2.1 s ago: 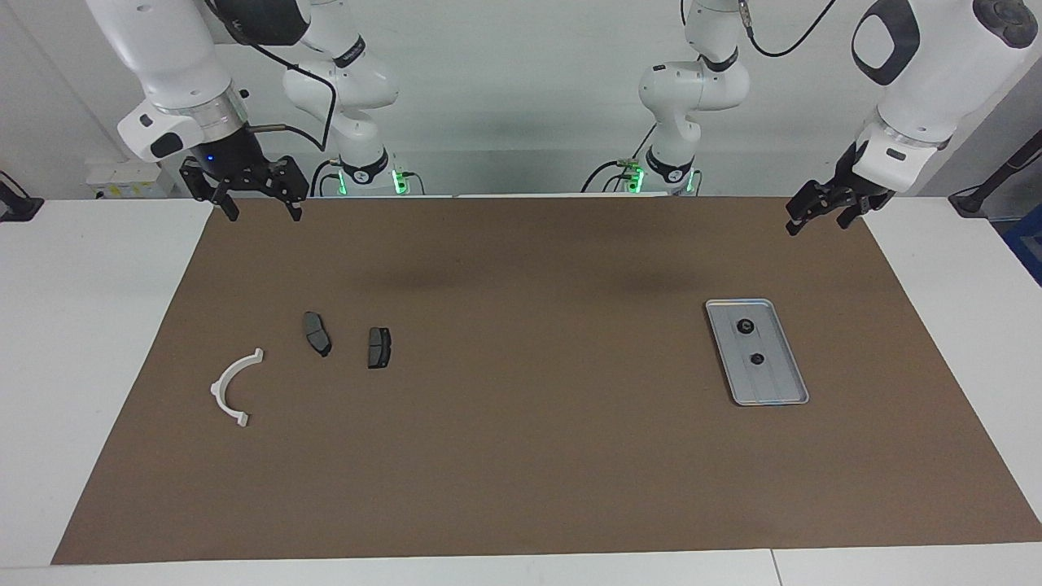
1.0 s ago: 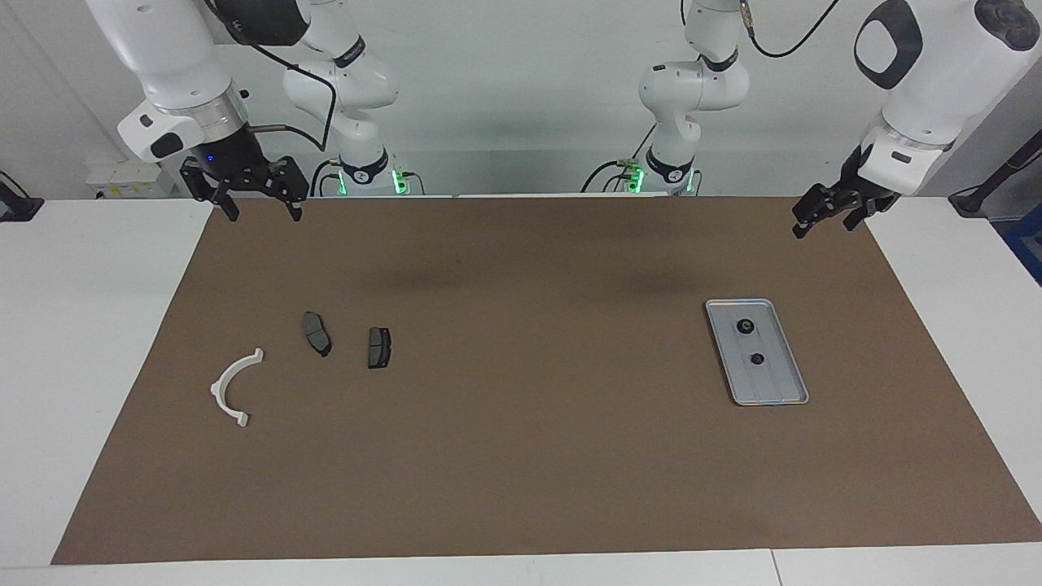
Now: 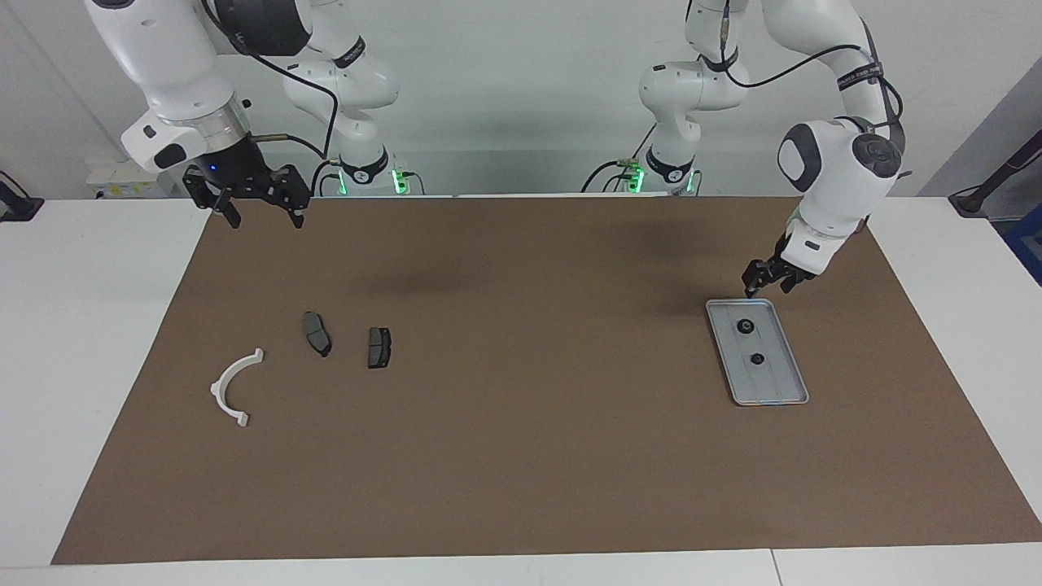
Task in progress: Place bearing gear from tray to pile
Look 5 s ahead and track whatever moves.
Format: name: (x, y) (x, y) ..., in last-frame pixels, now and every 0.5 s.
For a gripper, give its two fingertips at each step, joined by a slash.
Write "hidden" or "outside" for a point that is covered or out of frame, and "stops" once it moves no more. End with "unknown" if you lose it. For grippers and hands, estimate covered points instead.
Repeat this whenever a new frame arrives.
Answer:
larger black bearing gear: (744, 326) (744, 326) (744, 326) (743, 326) (680, 336) (587, 348) (561, 351) stops
robot's left gripper: (752, 296)/(784, 290) (742, 322)/(769, 317) (739, 333)/(763, 329) (740, 333)/(754, 331) (684, 345)/(697, 339) (580, 361)/(592, 352) (566, 363)/(578, 355) (556, 360)/(569, 352) (588, 362)/(620, 337) (708, 348)/(745, 330) (744, 354)/(780, 343)
robot's right gripper: (239, 224)/(297, 224) (241, 233)/(299, 233) (243, 238)/(300, 238) (277, 281)/(334, 278) (337, 337)/(392, 336) (317, 347)/(375, 345) (329, 349)/(386, 346) (341, 350)/(397, 348) (378, 352)/(431, 356) (472, 338)/(519, 352) (526, 336)/(569, 353)

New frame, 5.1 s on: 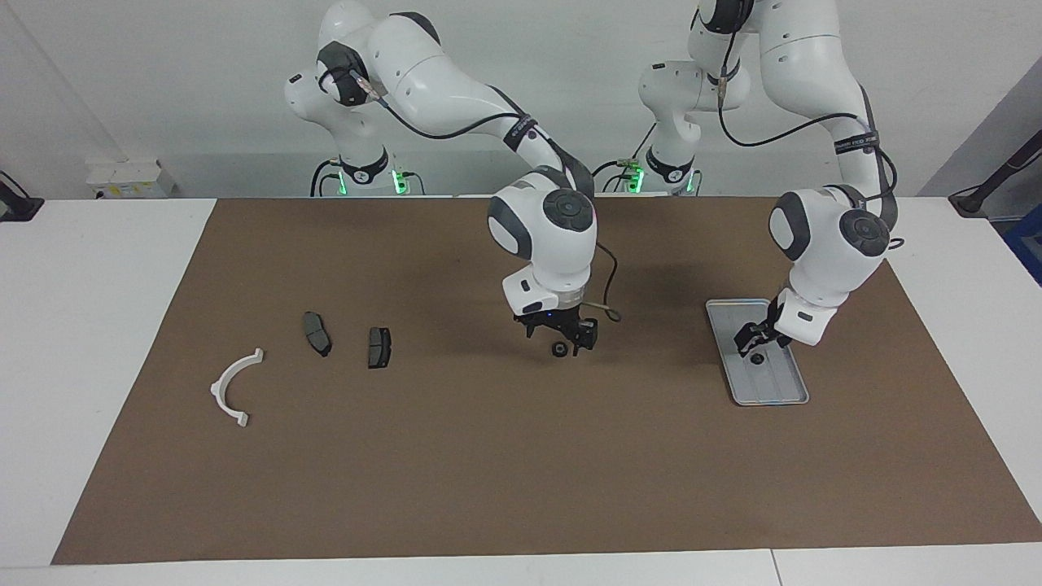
smaller black bearing gear: (757, 358) (757, 358) (757, 358) (757, 358) (755, 355) (768, 331) (797, 293) (804, 287) stops
robot's left gripper: (745, 354)/(781, 345) (748, 356)/(773, 350) (748, 358)/(772, 352) (749, 361)/(769, 356) (752, 362)/(761, 359) (764, 339)/(774, 336) (798, 294)/(808, 292) (807, 288)/(816, 285) stops
robot's right gripper: (532, 336)/(574, 353) (541, 340)/(581, 356) (539, 344)/(578, 361) (541, 345)/(577, 361) (547, 343)/(579, 358) (551, 346)/(576, 357) (540, 352)/(569, 366) (537, 351)/(569, 366) (542, 347)/(570, 361) (551, 349)/(568, 357) (542, 354)/(557, 360)

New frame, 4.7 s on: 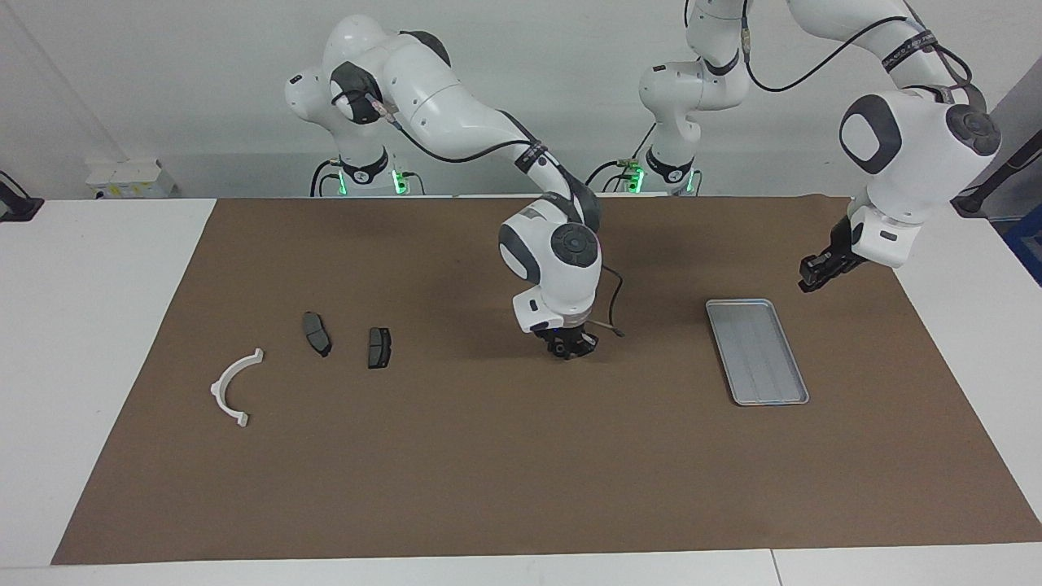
larger black bearing gear: (558, 348) (513, 367) (408, 406) (355, 428) stops
smaller black bearing gear: (806, 285) (781, 293) (687, 322) (618, 352) (582, 364) (568, 361) stops
robot's left gripper: (807, 288)/(816, 284) (804, 289)/(813, 286) (703, 316)/(712, 311) (613, 366)/(620, 360) (586, 370)/(594, 364) (572, 367)/(580, 361) (566, 370)/(574, 364) (571, 375)/(594, 355) (707, 326)/(740, 299) (799, 241)/(841, 227) (807, 238)/(849, 225)
robot's right gripper: (552, 350)/(567, 357) (492, 381)/(508, 386) (369, 425)/(387, 428) (340, 433)/(357, 434) (342, 435)/(360, 436) (328, 422)/(376, 424) (373, 395)/(419, 405) (410, 383)/(454, 400) (463, 368)/(506, 385) (529, 347)/(571, 364) (546, 346)/(587, 362)

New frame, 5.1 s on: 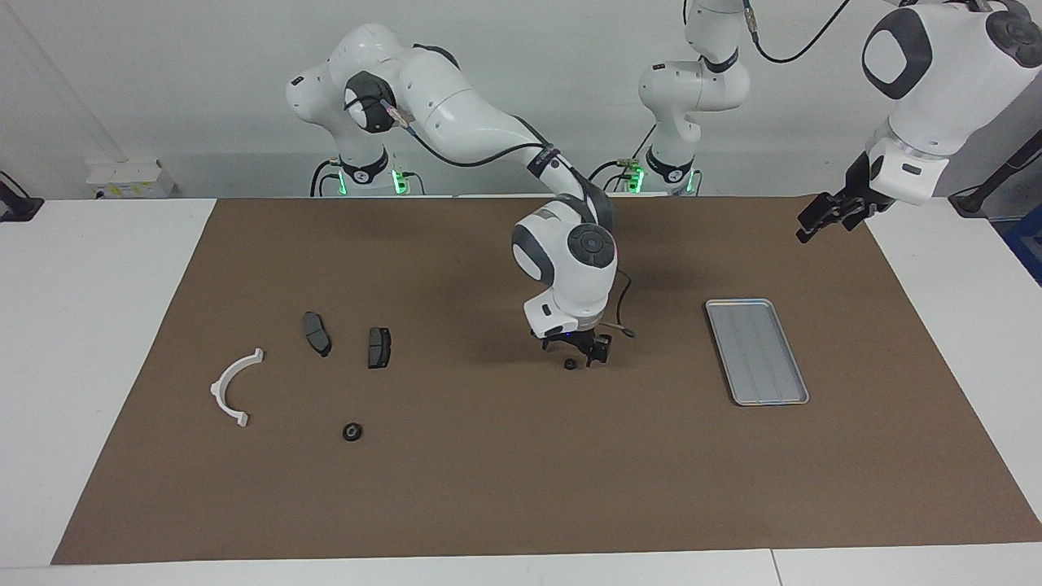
smaller black bearing gear: (568, 363) (568, 363) (568, 363) (568, 363) (568, 363) (560, 365) (466, 397) (344, 425) (304, 426) stops
robot's left gripper: (805, 238)/(848, 226) (804, 238)/(847, 226) (804, 239)/(847, 227) (810, 238)/(853, 227) (801, 232)/(847, 222) (785, 232)/(833, 224) stops
robot's right gripper: (547, 348)/(587, 364) (548, 356)/(582, 370) (553, 359)/(580, 371) (555, 360)/(577, 370) (555, 360)/(577, 369) (560, 362)/(571, 367) (462, 397)/(474, 401) (329, 429)/(342, 429) (295, 429)/(308, 429) (294, 430)/(306, 431) (282, 428)/(315, 429)

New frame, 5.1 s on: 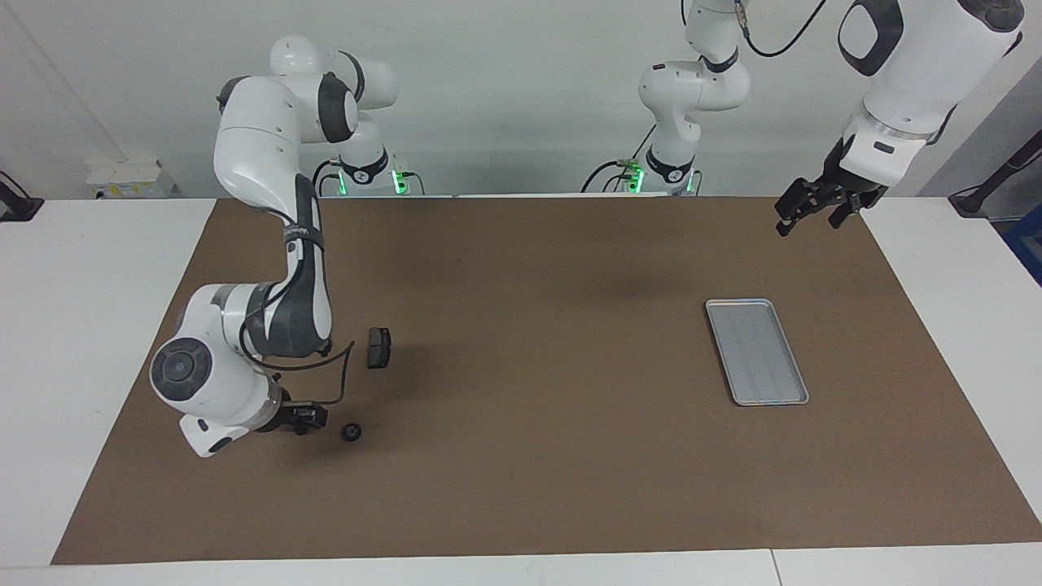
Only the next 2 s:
robot's right gripper: (277, 422)/(316, 424) (238, 343)/(295, 344) (211, 219)/(277, 219) (232, 201)/(293, 200) (248, 212)/(306, 211)

